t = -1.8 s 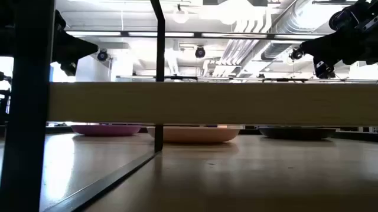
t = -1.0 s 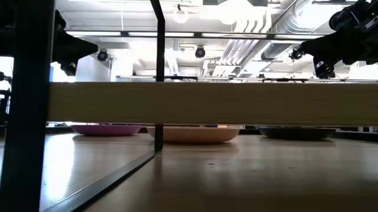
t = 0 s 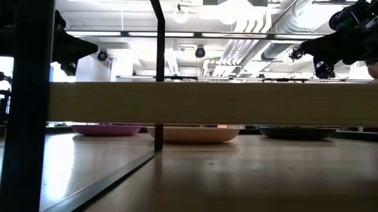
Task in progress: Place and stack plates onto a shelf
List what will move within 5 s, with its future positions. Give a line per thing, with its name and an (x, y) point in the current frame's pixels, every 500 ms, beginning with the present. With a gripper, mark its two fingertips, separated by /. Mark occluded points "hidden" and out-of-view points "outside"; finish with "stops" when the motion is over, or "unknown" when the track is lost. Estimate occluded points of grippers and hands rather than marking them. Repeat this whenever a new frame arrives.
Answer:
robot's right gripper: (296, 57)/(296, 57) (296, 56)/(296, 57) (296, 57)/(296, 57) (296, 57)/(296, 57) (296, 56)/(296, 56) (296, 57)/(296, 57) (296, 56)/(296, 57) (296, 57)/(296, 57) (296, 57)/(296, 57) (296, 31)/(296, 31) (301, 12)/(301, 12)

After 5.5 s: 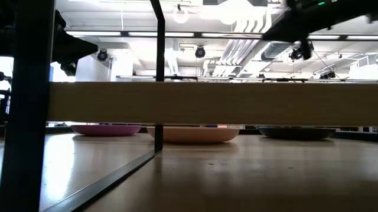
grey-green plate: hidden hidden hidden hidden hidden (204, 120) hidden (273, 57) (291, 38) (351, 39) hidden
robot's right gripper: (255, 46)/(255, 47) (224, 100)/(233, 105) (211, 129)/(220, 132) (214, 134)/(223, 136) (218, 139)/(221, 140) (223, 123)/(224, 123) (250, 87)/(250, 87) (280, 58)/(280, 58) (290, 63)/(290, 63) (326, 62)/(326, 62) outside

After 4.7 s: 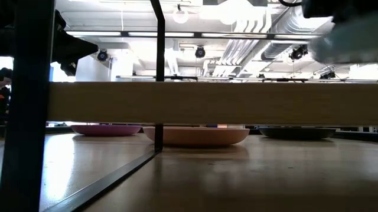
robot's left gripper: (99, 49)/(99, 49) (99, 49)/(99, 49) (99, 49)/(99, 49) (99, 49)/(99, 49) (99, 49)/(99, 49) (99, 49)/(99, 49) (99, 49)/(99, 49) (99, 49)/(99, 49) (99, 49)/(99, 49) (99, 47)/(99, 47) (100, 35)/(100, 35)
robot's right gripper: (346, 71)/(346, 71) outside outside outside (321, 45)/(306, 62) (337, 86)/(309, 100) (348, 119)/(344, 120) (342, 113)/(341, 113) (271, 71)/(271, 71) (260, 47)/(260, 47) (262, 39)/(262, 39)

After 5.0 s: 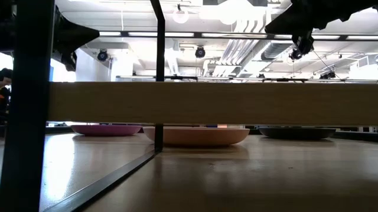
purple plate: (106, 130) (106, 130) (106, 130) (106, 130) (106, 130) (106, 130) (100, 128) (100, 117) (142, 72) (172, 64) (189, 70)
robot's left gripper: (100, 35)/(100, 35) (116, 18)/(116, 18) (132, 3)/outside (116, 67)/(125, 61) (103, 105)/(111, 104) (97, 122)/(103, 124) (101, 128)/(103, 129) (108, 106)/(108, 106) (146, 54)/(146, 54) (158, 55)/(158, 55) (169, 70)/(169, 70)
robot's right gripper: (262, 39)/(262, 39) (262, 42)/(262, 42) (257, 26)/(257, 26) (264, 23)/(264, 23) (261, 33)/(261, 33) (262, 34)/(262, 34) (262, 35)/(262, 35) (261, 34)/(261, 34) (250, 48)/(251, 52) (227, 50)/(232, 69) (219, 70)/(226, 88)

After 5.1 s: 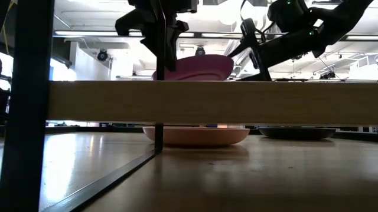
purple plate: (193, 70) (197, 67) (199, 59) (211, 58) (245, 37) (255, 39) (272, 59) (288, 73) (293, 60) (295, 53) (295, 53)
robot's left gripper: (172, 68)/(172, 68) (177, 66)/(177, 66) (178, 58)/(176, 58) (155, 25)/(155, 22) (141, 10)/(143, 3) (140, 10)/(142, 2) (140, 11)/(142, 3) (140, 11)/(142, 3) (140, 11)/(142, 3) (139, 13)/(142, 5) (141, 8)/outside
robot's right gripper: (217, 70)/(224, 88) (215, 68)/(218, 79) (217, 74)/(217, 77) (228, 77)/(228, 78) (256, 57)/(256, 58) (261, 69)/(261, 70) (271, 82)/(271, 82) (257, 91)/(257, 94) (263, 86)/(262, 102) (278, 80)/(277, 93) (251, 35)/(252, 50)

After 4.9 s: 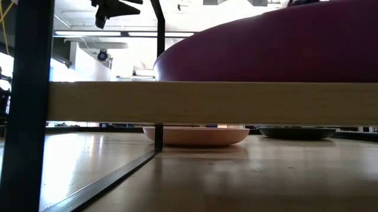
peach plate: (196, 136) (196, 136) (196, 136) (196, 136) (196, 136) (196, 136) (202, 133) (216, 130) hidden hidden hidden
robot's left gripper: (140, 12)/(142, 4) outside (143, 3)/outside (143, 6)/outside (143, 6)/outside (143, 7)/outside stops
robot's right gripper: (257, 48)/(259, 64) (247, 19)/(248, 34) (247, 19)/(247, 35) (242, 31)/(243, 47) (237, 67)/(246, 77) (234, 126)/(246, 132) (231, 144)/(243, 147) (237, 136)/(237, 136) (262, 98)/(262, 98) (282, 87)/(282, 87) (277, 79)/(277, 79)

